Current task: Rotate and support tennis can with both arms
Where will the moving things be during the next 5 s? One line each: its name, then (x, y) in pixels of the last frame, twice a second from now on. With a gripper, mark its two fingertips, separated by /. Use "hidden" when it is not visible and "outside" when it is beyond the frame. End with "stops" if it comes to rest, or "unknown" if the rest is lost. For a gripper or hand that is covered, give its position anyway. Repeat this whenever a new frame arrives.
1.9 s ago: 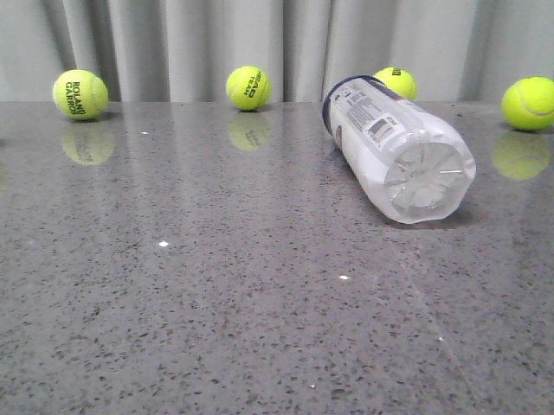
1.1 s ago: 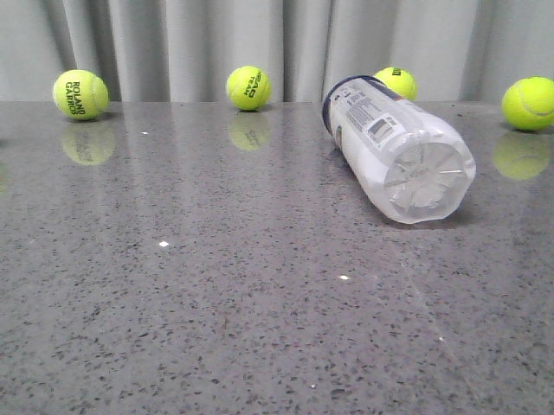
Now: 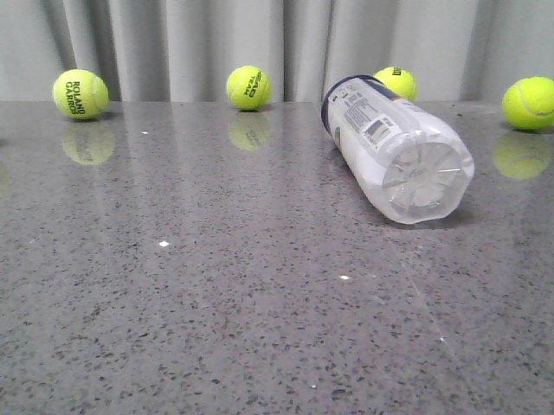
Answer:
white tennis ball can: (396, 146) (396, 146) (396, 146) (396, 146) (396, 146) (396, 146) (401, 146) (403, 122) (396, 67) (322, 53) (287, 53)
robot's right gripper: outside outside outside outside (395, 22)/(470, 38) (333, 90)/(396, 105) (327, 144)/(388, 156) (330, 143)/(383, 153) (315, 64)/(361, 69) (255, 68)/(273, 53) (235, 78)/(240, 56)

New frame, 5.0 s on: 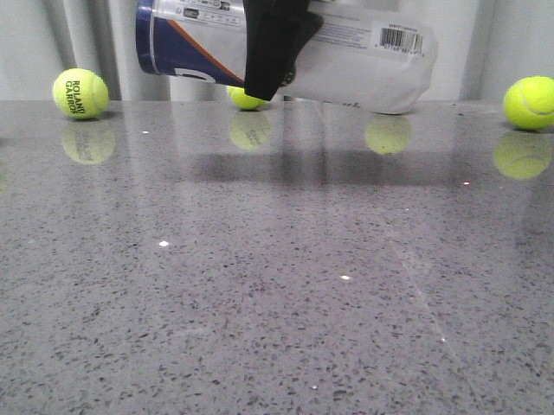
white tennis ball can: (287, 51) (291, 99) (291, 133) (286, 136) (282, 140) stops
robot's right gripper: (234, 75)/(239, 54) (244, 133)/(248, 111) (245, 150)/(246, 123) (245, 150)/(246, 122) (235, 101)/(240, 74) (277, 1)/outside outside outside outside outside outside

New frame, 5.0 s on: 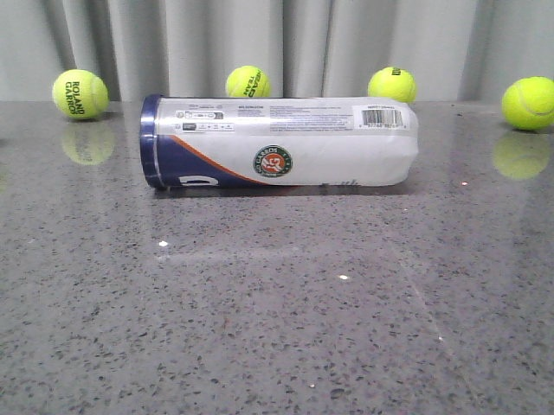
white tennis ball can: (279, 142) (279, 142) (279, 142) (279, 142) (279, 142) (279, 142) (279, 142) (279, 142) (279, 142) (279, 142) (287, 131)
robot's left gripper: outside outside outside outside outside (6, 81)/(54, 45) (101, 133)/(131, 86) (122, 135)/(147, 82) (159, 137)/(184, 85) (176, 141)/(199, 88) (190, 108)/(195, 94)

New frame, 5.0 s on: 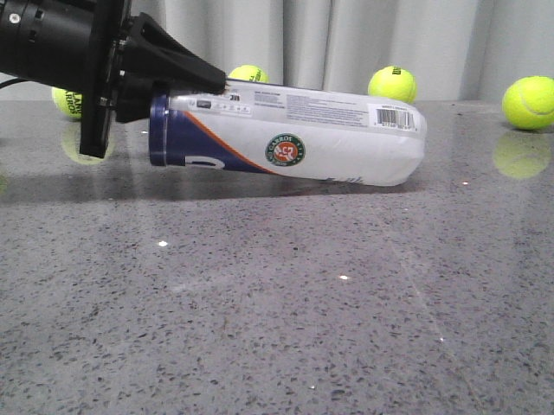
white tennis ball can: (287, 131) (287, 124) (267, 59) (215, 36) (207, 40) (210, 59) (214, 69) (245, 61) (288, 51) (310, 52) (313, 52)
robot's left gripper: (190, 108)/(195, 94) (196, 90)/(197, 84) outside outside outside outside outside outside outside outside outside

